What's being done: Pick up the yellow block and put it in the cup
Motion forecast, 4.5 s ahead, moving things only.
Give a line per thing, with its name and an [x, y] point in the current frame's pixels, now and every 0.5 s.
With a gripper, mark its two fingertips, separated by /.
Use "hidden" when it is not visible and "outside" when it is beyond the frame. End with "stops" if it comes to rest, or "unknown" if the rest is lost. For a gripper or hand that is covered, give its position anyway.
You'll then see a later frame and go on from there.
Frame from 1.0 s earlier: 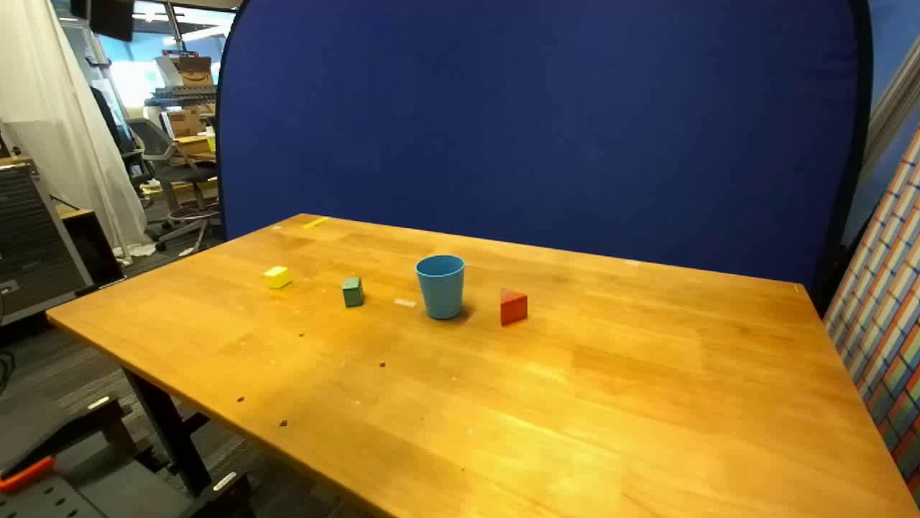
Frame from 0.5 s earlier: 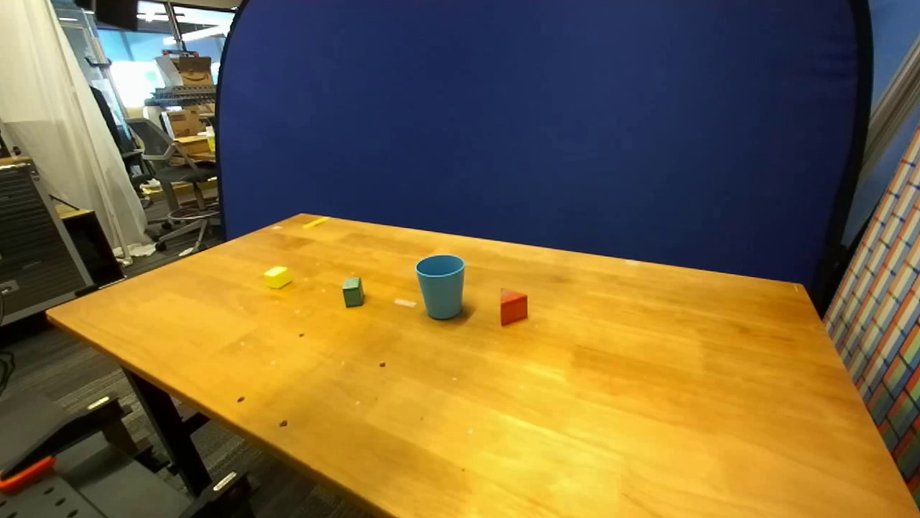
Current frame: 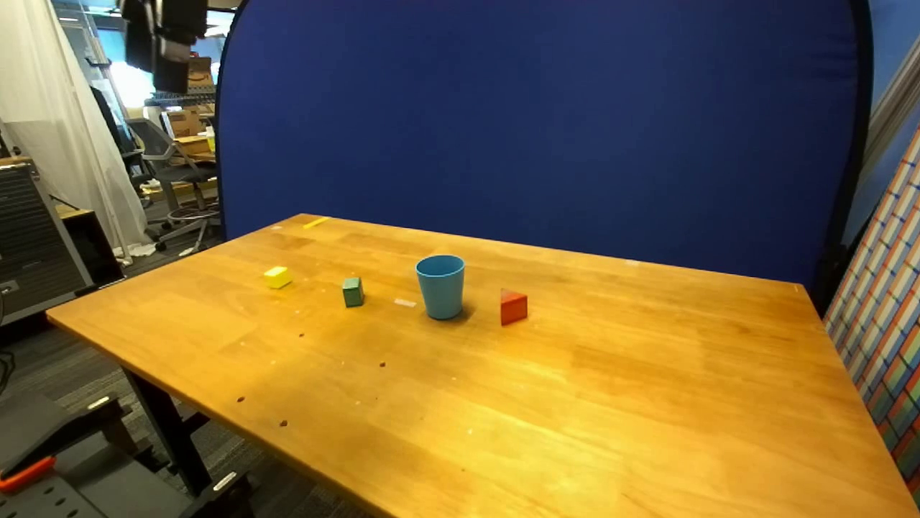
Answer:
yellow block: [277, 276] [277, 276] [277, 276] [277, 276] [283, 272] [290, 267] [302, 260] [347, 248] [392, 237] [415, 230]
robot gripper: [139, 72]/[171, 92] [184, 176]/[226, 199] [216, 220]/[261, 238] [248, 260]/[294, 272] [264, 265]/[303, 277] [277, 262]/[305, 273] [293, 258]/[314, 269] [338, 248]/[359, 258] [383, 238]/[404, 246] [407, 233]/[428, 240]

